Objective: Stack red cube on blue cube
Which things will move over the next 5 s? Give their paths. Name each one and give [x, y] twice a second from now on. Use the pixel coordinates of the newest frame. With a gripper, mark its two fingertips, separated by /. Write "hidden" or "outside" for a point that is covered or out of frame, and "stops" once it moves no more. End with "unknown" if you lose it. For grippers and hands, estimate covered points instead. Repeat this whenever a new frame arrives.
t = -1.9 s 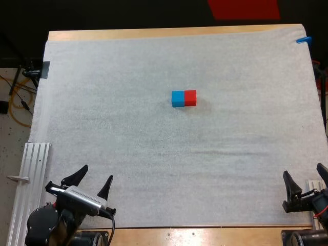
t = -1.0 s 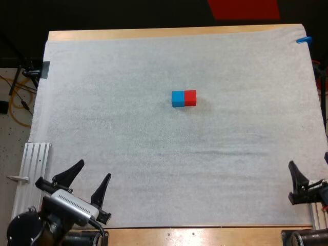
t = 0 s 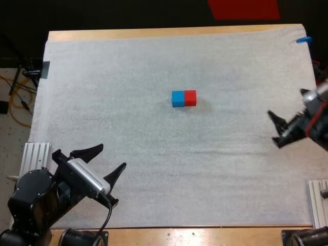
red cube: [190, 98] [190, 98] [190, 98] [190, 98] [190, 98] [190, 98] [190, 96] [189, 93] [188, 89] [182, 90] [176, 89]
robot's right gripper: [272, 114]/[297, 86] [254, 79]/[269, 48] [238, 70]/[243, 40] [220, 81]/[217, 52] [211, 97]/[208, 71] [193, 100]/[189, 76] [192, 108]/[187, 85] [189, 103]/[187, 90] [186, 93]/[185, 79] [183, 91]/[183, 76] [175, 94]/[175, 80]

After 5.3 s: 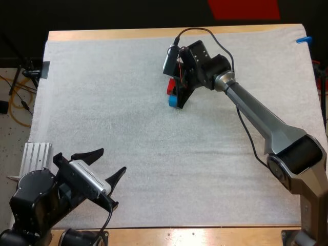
robot's left gripper: [102, 153]/[123, 168] [102, 153]/[123, 168] [102, 153]/[123, 168] [102, 153]/[123, 168] [102, 153]/[123, 168] [106, 127]/[128, 140] [89, 89]/[113, 96] [70, 79]/[96, 83] [52, 94]/[82, 99] [51, 150]/[82, 156] [64, 177]/[92, 182]
robot's right gripper: [173, 92]/[173, 77] [175, 95]/[175, 81] [176, 97]/[176, 83] [174, 97]/[174, 78] [169, 90]/[174, 70] [190, 63]/[202, 45] [265, 26]/[286, 13] [318, 52]/outside [327, 98]/outside [322, 146]/outside [320, 176]/outside

